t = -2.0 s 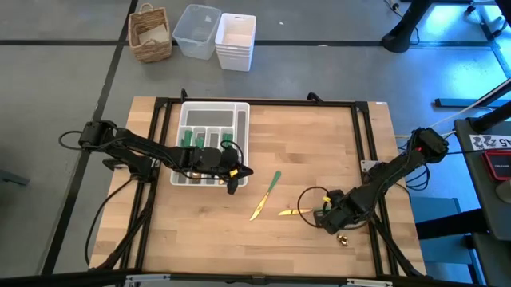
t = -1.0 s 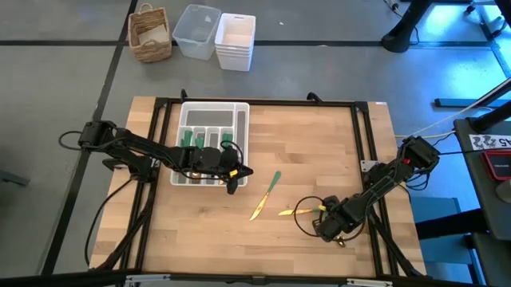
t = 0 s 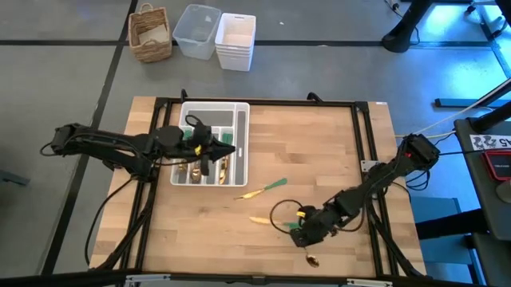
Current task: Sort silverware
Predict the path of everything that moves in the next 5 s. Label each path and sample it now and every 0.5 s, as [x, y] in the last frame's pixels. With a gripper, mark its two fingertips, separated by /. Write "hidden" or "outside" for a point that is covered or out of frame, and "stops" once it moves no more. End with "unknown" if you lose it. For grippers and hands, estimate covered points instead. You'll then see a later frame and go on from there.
gold spoon with green handle: [304, 243] [256, 192] [251, 170] [248, 157] [248, 157] [247, 157] [227, 152] [203, 156] [197, 158] stops
robot's left gripper: [235, 149]/[235, 150] [231, 154]/[231, 154] [233, 155]/[233, 156] [247, 146]/[250, 148] [247, 144]/[249, 144] [253, 144]/[253, 144] [237, 139]/[238, 139] [198, 148]/[198, 148] [198, 146]/[199, 146] [202, 142]/[206, 142] [218, 136]/[220, 137]
robot's right gripper: [302, 246]/[302, 246] [256, 195]/[256, 195] [247, 161]/[247, 161] [246, 158]/[247, 158] [246, 157]/[247, 157] [247, 158]/[247, 158] [245, 158]/[247, 158] [244, 160]/[247, 159] [245, 161]/[247, 160] [247, 174]/[248, 171] [265, 183]/[266, 178]

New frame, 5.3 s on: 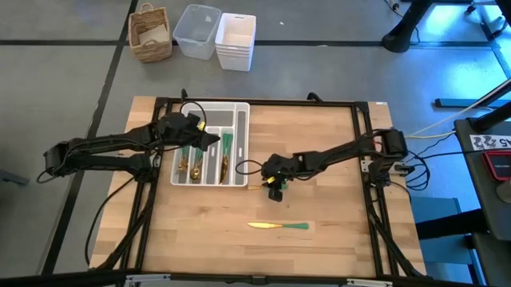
gold knife with green handle: [267, 187] [267, 187] [267, 189] [267, 197] [272, 197] [275, 199] stops
robot's left gripper: [218, 138]/[220, 139] [218, 137]/[220, 138] [218, 137]/[220, 138] [218, 137]/[220, 138] [218, 137]/[220, 138] [218, 137]/[220, 138] [218, 137]/[220, 138] [218, 137]/[220, 138] [217, 138]/[219, 139] [218, 139]/[220, 141] [223, 151]/[224, 153]
robot's right gripper: [262, 185]/[263, 180] [263, 189]/[263, 185] [269, 191]/[269, 190] [273, 199]/[273, 198] [277, 197]/[277, 197] [282, 196]/[282, 196] [279, 197]/[278, 193] [281, 203]/[281, 196] [281, 201]/[280, 197] [280, 202]/[279, 202] [278, 202]/[278, 202]

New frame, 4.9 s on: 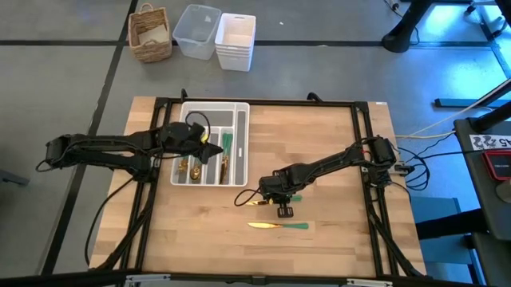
robot's left gripper: [221, 148]/[223, 150] [226, 163]/[228, 165] [230, 177]/[231, 180] [228, 186]/[229, 189] [240, 187]/[240, 191] [270, 185]/[270, 189] [279, 177]/[278, 181] [269, 180]/[269, 184] [264, 194]/[264, 198] [272, 195]/[271, 200] [265, 195]/[264, 200]
robot's right gripper: [278, 202]/[278, 202] [278, 202]/[278, 202] [270, 202]/[270, 201] [269, 201]/[269, 201] [283, 193]/[283, 193] [294, 163]/[294, 163] [325, 160]/[325, 160] [343, 170]/[343, 170] [338, 154]/[338, 153] [350, 139]/[350, 139] [349, 141]/[349, 141]

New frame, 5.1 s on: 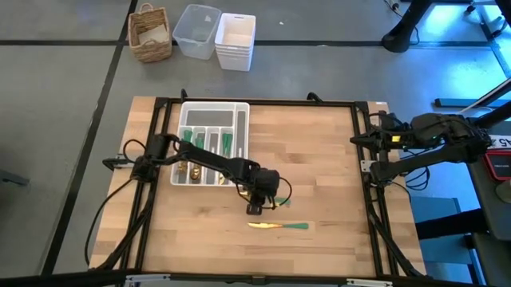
robot's left gripper: [265, 196]/[264, 202] [265, 195]/[265, 201] [266, 192]/[265, 197] [267, 188]/[267, 193] [264, 190]/[263, 195] [263, 192]/[263, 194] [265, 202]/[265, 204] [270, 203]/[270, 203] [274, 201]/[274, 201] stops
robot's right gripper: [349, 141]/[349, 141] [349, 141]/[349, 141] [349, 141]/[349, 141] [349, 142]/[349, 141] [349, 142]/[349, 141] [349, 142]/[349, 142] [349, 142]/[349, 142] [349, 146]/[349, 146] [350, 148]/[350, 148] [335, 159]/[335, 158] [314, 177]/[314, 176]

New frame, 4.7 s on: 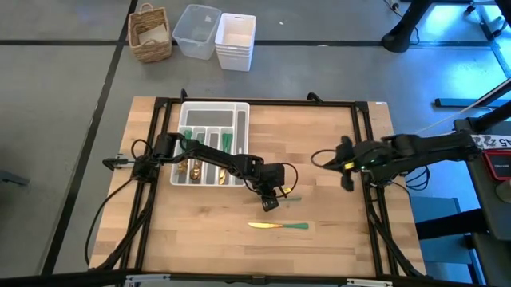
gold knife with green handle: [274, 200] [274, 200] [274, 200] [274, 200] [273, 199] [272, 199] [271, 197] [268, 189] [264, 180] [261, 170] [248, 164]
robot's left gripper: [275, 200]/[275, 200] [275, 198]/[275, 198] [275, 198]/[275, 198] [275, 198]/[275, 198] [275, 198]/[275, 198] [275, 199]/[275, 203] [273, 200]/[273, 202] [272, 201]/[272, 201] [272, 200]/[272, 200] [270, 184]/[270, 184] [224, 150]/[224, 150]
robot's right gripper: [324, 166]/[324, 166] [310, 186]/[310, 184] [304, 198]/[303, 191] [297, 201]/[296, 194] [298, 198]/[297, 197] [296, 200]/[296, 199] [297, 200]/[296, 199] [297, 200]/[296, 198] [301, 189]/[301, 183] [313, 164]/[314, 157] [325, 156]/[326, 149]

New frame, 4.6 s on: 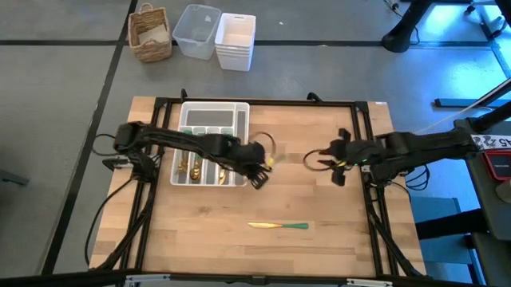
gold knife with green handle: [260, 168] [244, 164] [228, 159] stops
gold knife with green handle: [279, 226] [279, 226] [279, 226] [279, 226] [279, 226] [279, 226] [279, 226] [275, 227] [268, 227] [263, 220] [259, 214]
robot's left gripper: [262, 175]/[262, 175] [227, 151]/[227, 151] [225, 154]/[226, 154] [225, 153]/[229, 153] [243, 155]/[245, 156] [254, 189]/[256, 192] [266, 202]/[267, 205] [265, 204]/[266, 207] [265, 207]/[266, 210] [259, 221]/[259, 226] [262, 210]/[262, 218]
robot's right gripper: [317, 162]/[318, 155] [325, 156]/[326, 149] [324, 155]/[325, 148] [318, 169]/[318, 162] [308, 203]/[308, 197] [303, 229]/[303, 222] [304, 228]/[304, 221] [302, 226]/[302, 224] [297, 227]/[297, 227] [285, 219]/[285, 219] [281, 216]/[281, 216]

